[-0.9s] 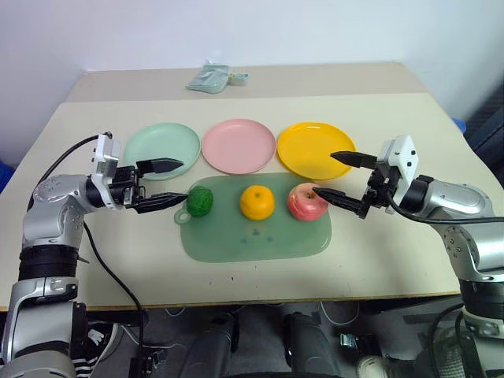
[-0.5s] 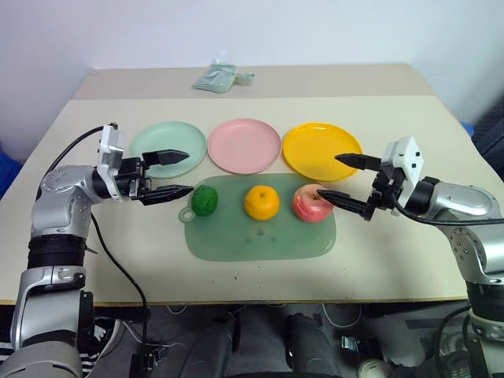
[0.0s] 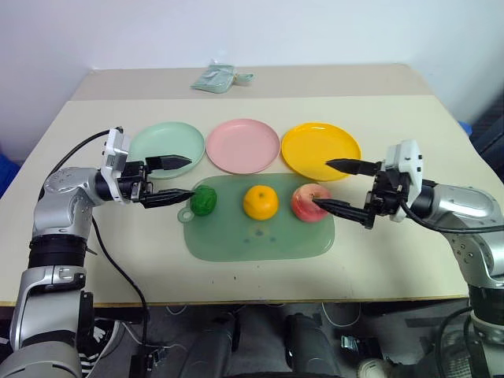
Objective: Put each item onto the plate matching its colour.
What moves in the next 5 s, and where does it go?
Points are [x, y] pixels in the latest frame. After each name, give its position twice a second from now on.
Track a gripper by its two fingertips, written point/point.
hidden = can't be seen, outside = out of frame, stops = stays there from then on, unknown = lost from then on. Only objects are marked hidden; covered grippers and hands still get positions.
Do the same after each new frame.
green lime: [203, 200] [204, 200] [206, 199] [155, 141] [151, 140] [161, 158] stops
orange: [261, 202] [261, 202] [261, 202] [261, 202] [261, 202] [261, 202] [260, 202] [259, 202] [261, 202] [260, 202] [280, 181]
left gripper: [192, 161]/[195, 192] [208, 176]/[216, 207] [211, 185]/[222, 210] [154, 134]/[175, 142] [145, 120]/[171, 126] [151, 119]/[181, 128] [181, 137]/[199, 158] [210, 175]/[213, 206] [210, 174]/[214, 206] [210, 175]/[215, 207] [210, 171]/[216, 203]
right gripper: [325, 162]/[312, 199] [311, 169]/[301, 207] [314, 170]/[303, 207] [315, 164]/[303, 201] [310, 151]/[294, 187] [303, 137]/[283, 172] [292, 144]/[274, 179] [277, 152]/[263, 188] [264, 169]/[252, 201] [262, 181]/[253, 208] [280, 166]/[271, 188]

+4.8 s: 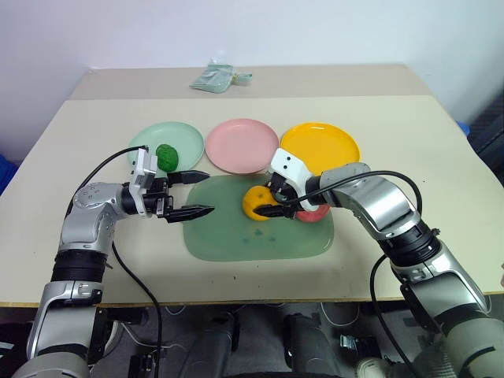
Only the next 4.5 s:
green lime: [166, 158] [161, 159] [159, 159] [161, 159] [162, 159] [163, 159] [162, 159] [156, 160] stops
orange: [260, 202] [309, 149] [327, 134] [323, 145] [320, 154] [320, 154] [320, 154] hidden hidden [313, 153]
red apple: [310, 202] [307, 201] [306, 201] [307, 201] [308, 202] [295, 187] [267, 162] [238, 143] [240, 153] [243, 153]
left gripper: [210, 176]/[215, 208] [210, 164]/[217, 197] [210, 164]/[217, 196] [211, 170]/[215, 203] [211, 175]/[214, 208] [207, 164]/[216, 194] [195, 154]/[212, 179] [185, 149]/[205, 170] [187, 152]/[202, 177] [188, 156]/[194, 184]
right gripper: [261, 186]/[253, 210] [309, 135]/[298, 153] [324, 131]/[311, 150] [316, 159]/[302, 182] [310, 180]/[295, 208] [296, 167]/[283, 193] [268, 144]/[255, 167] [246, 115]/[228, 135] [278, 130]/[258, 157] [306, 178]/[296, 218]

